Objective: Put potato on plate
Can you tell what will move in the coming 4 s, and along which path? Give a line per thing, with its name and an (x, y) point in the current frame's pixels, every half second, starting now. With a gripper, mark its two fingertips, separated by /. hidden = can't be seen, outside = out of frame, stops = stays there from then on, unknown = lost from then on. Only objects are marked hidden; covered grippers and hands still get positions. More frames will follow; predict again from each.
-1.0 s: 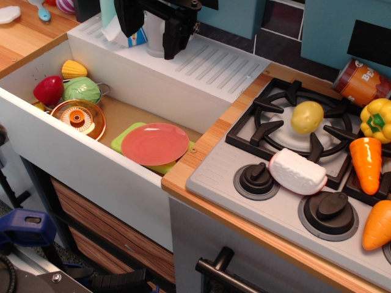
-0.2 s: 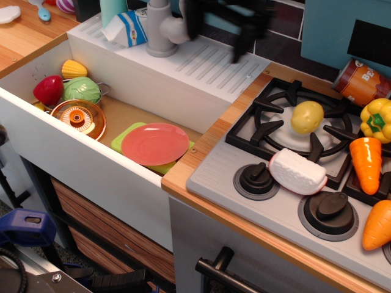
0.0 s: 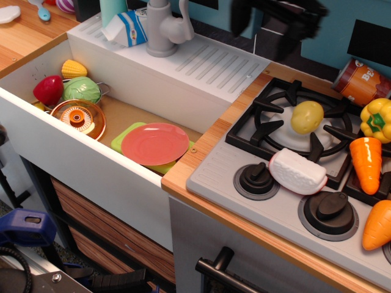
yellow potato: (307, 117) (307, 117) (307, 117) (307, 117) (287, 98) (263, 74) (224, 72) (164, 104) (156, 121)
black robot gripper: (236, 35)/(279, 60) (283, 68)/(328, 93) (287, 87)/(331, 110) (285, 103)/(328, 125) (266, 89)/(304, 111) (243, 69)/(276, 91) (206, 70)/(235, 91) (148, 104)/(177, 121) (143, 122)/(169, 137)

